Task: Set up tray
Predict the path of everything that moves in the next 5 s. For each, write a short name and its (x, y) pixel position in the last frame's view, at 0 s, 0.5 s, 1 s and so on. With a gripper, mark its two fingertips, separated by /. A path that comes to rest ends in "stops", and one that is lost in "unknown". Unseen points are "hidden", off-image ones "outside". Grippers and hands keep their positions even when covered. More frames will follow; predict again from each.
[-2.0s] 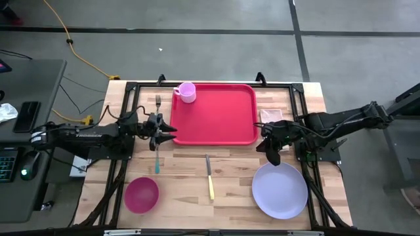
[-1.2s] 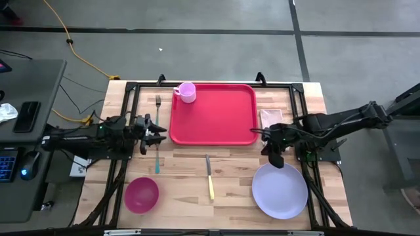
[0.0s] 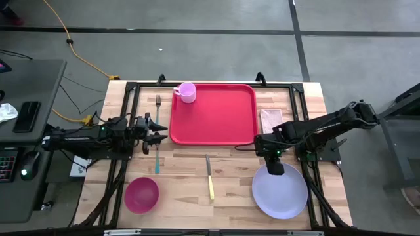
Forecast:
lavender plate: (280, 191) (280, 191) (280, 191) (280, 191) (278, 191) (272, 193) (265, 196) (261, 198) (243, 177) (226, 152) (219, 132)
robot's right gripper: (266, 166)/(265, 161) (268, 168)/(267, 163) (266, 167)/(265, 162) (266, 169)/(265, 164) (265, 167)/(265, 164) (265, 166)/(265, 166) (265, 169)/(265, 169) (263, 171)/(263, 171) (248, 153)/(248, 153) (242, 132)/(242, 132) (241, 120)/(241, 120)

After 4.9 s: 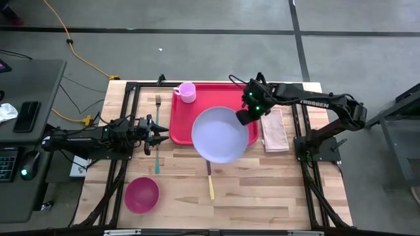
lavender plate: (220, 134) (216, 127) (213, 121) (214, 115) stops
robot's right gripper: (241, 122)/(241, 122) (239, 117)/(239, 117) (234, 115)/(234, 115) (236, 108)/(236, 108) (234, 111)/(234, 111) (232, 112)/(232, 112) (232, 113)/(232, 113) (231, 112)/(231, 112) (232, 111)/(232, 111) (230, 110)/(232, 110) (231, 105)/(234, 105)

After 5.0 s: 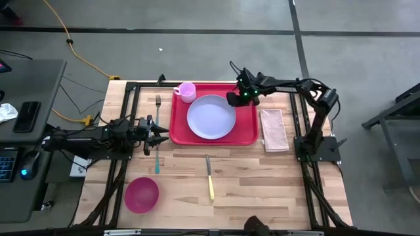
robot's left gripper: (169, 131)/(169, 138) (169, 132)/(167, 140) (168, 135)/(165, 143) (168, 149)/(166, 157) (164, 159)/(163, 166) (163, 162)/(163, 170) (158, 170)/(159, 177) (139, 177)/(142, 185) (139, 172)/(141, 181) (143, 170)/(143, 179) (145, 168)/(146, 177)
robot's right gripper: (231, 105)/(234, 105) (234, 97)/(237, 97) (236, 107)/(238, 105) (236, 121)/(238, 118) (249, 132)/(250, 129) (257, 130)/(259, 128) stops

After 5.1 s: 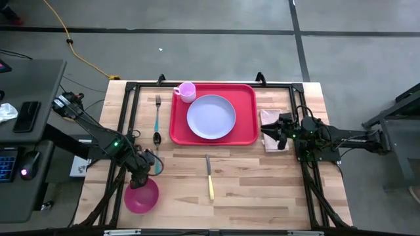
magenta bowl: (142, 195) (142, 195) (142, 195) (142, 195) (143, 195) (149, 196) (163, 186) (178, 163) (189, 140) (199, 125) (205, 116)
robot's left gripper: (144, 168)/(145, 176) (143, 170)/(144, 178) (143, 171)/(144, 179) (146, 173)/(147, 181) (145, 177)/(145, 178) (142, 183)/(142, 183) (155, 178)/(155, 178) (167, 155)/(167, 155) (175, 135)/(176, 135) (185, 119)/(186, 119) (189, 107)/(189, 107)

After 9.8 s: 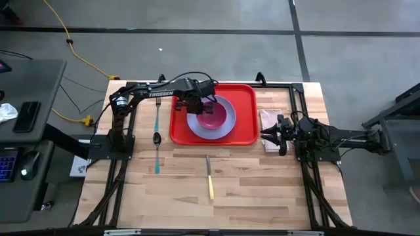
robot's left gripper: (196, 113)/(198, 113) (196, 113)/(198, 113) (195, 112)/(198, 112) (195, 112)/(198, 112) (196, 112)/(198, 112) (196, 111)/(198, 112) (196, 111)/(198, 112) (196, 111)/(198, 112) (195, 111)/(199, 112) (193, 108)/(202, 110) (191, 100)/(201, 103)

